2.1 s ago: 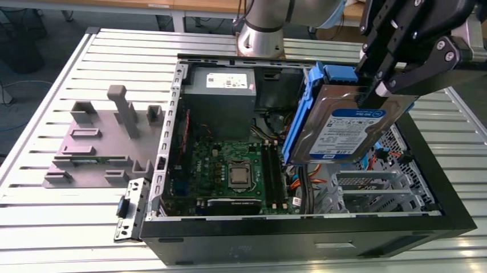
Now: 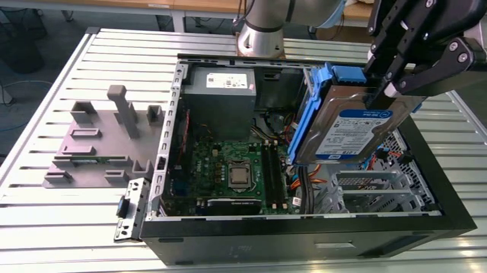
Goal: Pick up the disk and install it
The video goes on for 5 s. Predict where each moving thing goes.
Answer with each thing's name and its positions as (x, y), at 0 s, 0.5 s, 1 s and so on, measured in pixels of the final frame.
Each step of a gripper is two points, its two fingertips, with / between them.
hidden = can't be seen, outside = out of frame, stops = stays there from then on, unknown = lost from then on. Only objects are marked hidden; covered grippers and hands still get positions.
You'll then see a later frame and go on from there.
hard disk in blue caddy: (354, 118) (357, 118) (359, 118) (359, 118) (360, 118) (362, 118) (364, 118) (367, 118) (369, 119) (371, 121) (373, 122)
black two-finger gripper: (376, 105)/(371, 91) (379, 105)/(375, 92) (381, 106)/(376, 92) (382, 106)/(378, 93) (383, 106)/(378, 93) (385, 106)/(380, 93) (388, 107)/(383, 93) (391, 107)/(386, 93) (394, 108)/(389, 94) (397, 110)/(392, 96) (400, 112)/(395, 98)

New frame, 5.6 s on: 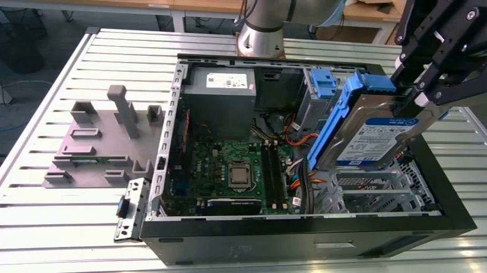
hard disk in blue caddy: (376, 124) (385, 126) (392, 129) (398, 133) (399, 134) (400, 135) (401, 138) (403, 141) (404, 143) stops
black two-finger gripper: (403, 114)/(398, 101) (414, 116)/(408, 102) (422, 119)/(416, 105) (428, 123)/(422, 109) (430, 124)/(424, 110) (431, 126)/(425, 112) (431, 129)/(425, 116) (432, 132)/(426, 119) (433, 134)/(427, 121) stops

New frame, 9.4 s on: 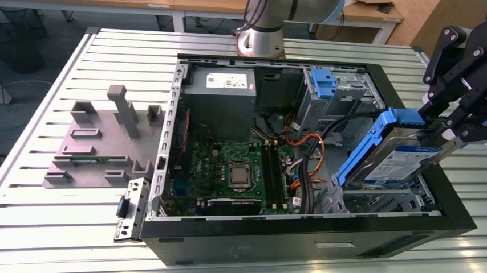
hard disk in blue caddy: (404, 150) (404, 151) (402, 152) (398, 156) (395, 159) (391, 162) (388, 166) (384, 169) (380, 172) (377, 176) (373, 179)
black two-finger gripper: (431, 144)/(425, 131) (430, 145)/(424, 132) (428, 146)/(422, 133) (423, 151)/(417, 138) (418, 155)/(413, 143) (413, 159)/(408, 147) (409, 163)/(404, 151) (404, 166)/(399, 155) (399, 170)/(395, 159) (395, 174)/(390, 163) (390, 179)/(386, 167)

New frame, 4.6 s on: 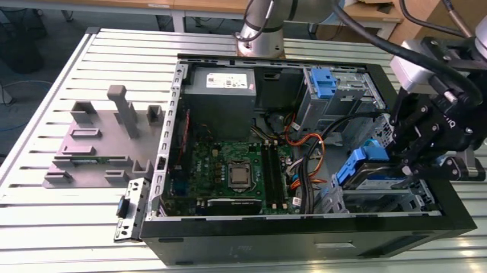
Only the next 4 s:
hard disk in blue caddy: (376, 177) (373, 180) (369, 183) (365, 187) (361, 190) (358, 193) stops
black two-finger gripper: (394, 175)/(390, 164) (389, 179)/(385, 168) (386, 183)/(382, 170) (385, 184)/(379, 167) (384, 186)/(376, 165) (384, 187)/(374, 162) stops

